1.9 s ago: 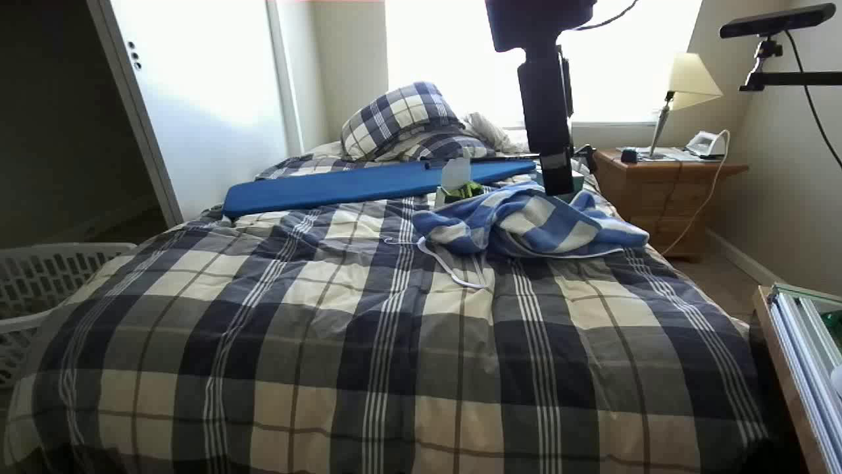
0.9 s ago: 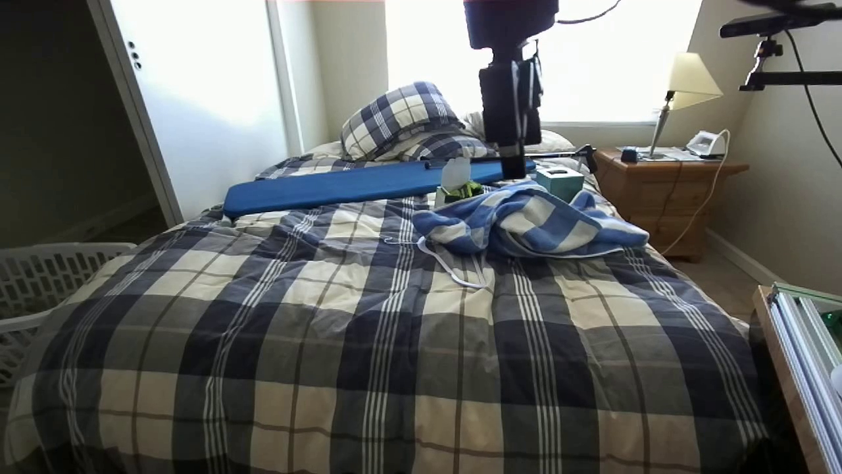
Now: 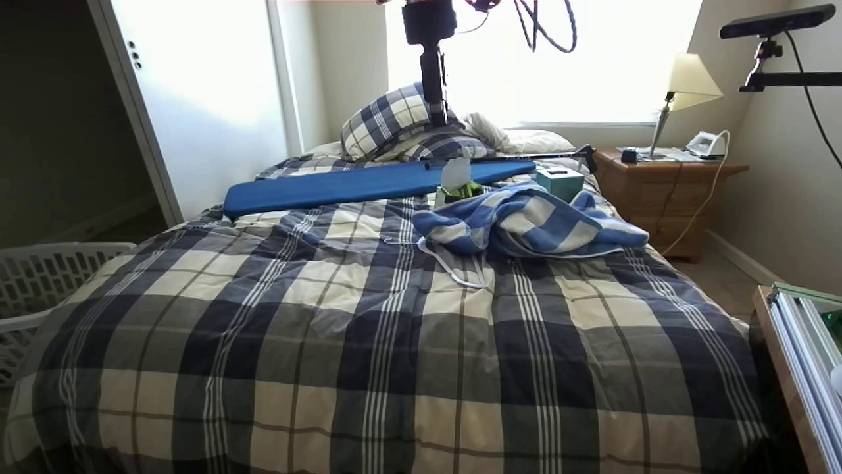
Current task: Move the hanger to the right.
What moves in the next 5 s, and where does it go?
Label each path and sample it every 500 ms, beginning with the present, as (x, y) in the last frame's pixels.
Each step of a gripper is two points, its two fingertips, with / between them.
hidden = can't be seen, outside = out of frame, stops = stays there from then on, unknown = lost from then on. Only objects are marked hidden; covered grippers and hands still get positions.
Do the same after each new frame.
gripper: (443, 111)/(440, 126) (436, 113)/(433, 128) (433, 130)/(432, 144) (421, 169)/(421, 183) (407, 201)/(404, 214) (407, 203)/(404, 215) (413, 226)/(413, 240) (409, 239)/(413, 253) (406, 242)/(414, 257) stops

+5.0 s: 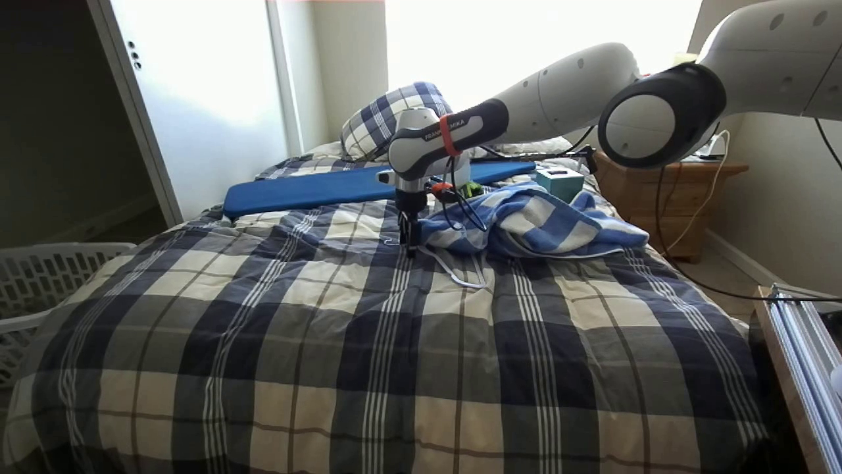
white plastic hanger: (449, 248) (449, 248) (449, 249) (448, 252) (447, 252) (446, 244) (442, 233) (438, 224) (440, 219) (441, 219) (432, 222)
gripper: (405, 245)/(411, 258) (406, 242)/(409, 255) (410, 250)/(410, 260) (409, 253)/(409, 261) (408, 256)/(408, 256) (402, 245)/(403, 246) (392, 235)/(393, 235) (386, 222)/(386, 223) (391, 212)/(392, 212) stops

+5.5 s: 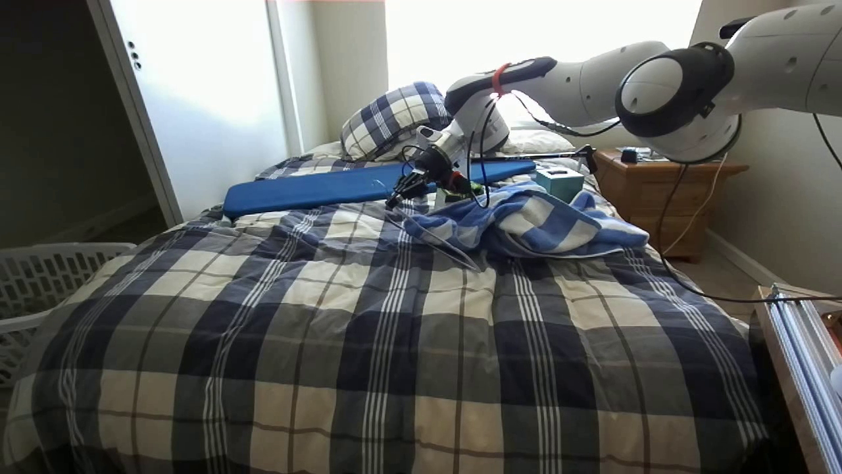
white plastic hanger: (424, 225) (448, 225) (457, 219) (450, 216) (441, 214) (434, 210) (433, 209) (434, 210) (440, 212) (446, 215) (459, 222)
gripper: (390, 210)/(390, 210) (415, 205)/(416, 205) (430, 192)/(430, 192) (425, 194)/(425, 195) (421, 182)/(421, 182) (425, 179)/(425, 180) (426, 179)/(426, 179) (426, 180)/(426, 181) (436, 183)/(435, 183) (452, 184)/(446, 186) (487, 186)/(469, 194)

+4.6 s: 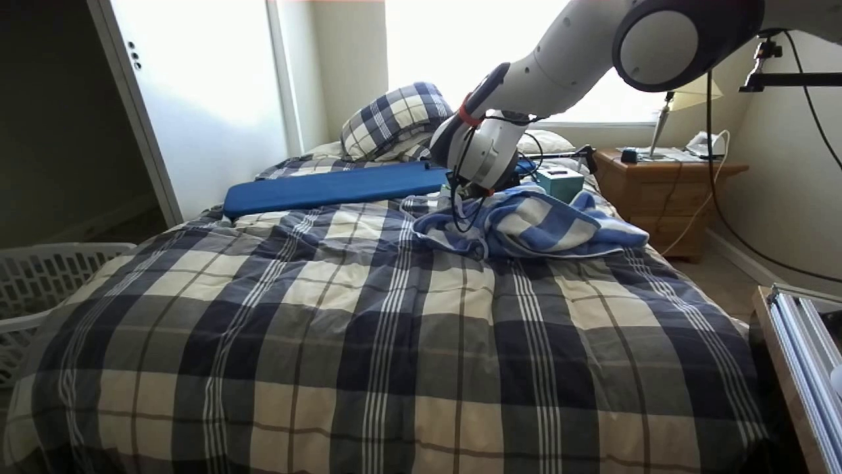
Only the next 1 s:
gripper: (459, 185)/(452, 187) (491, 185)/(470, 195) (487, 194)/(461, 206)

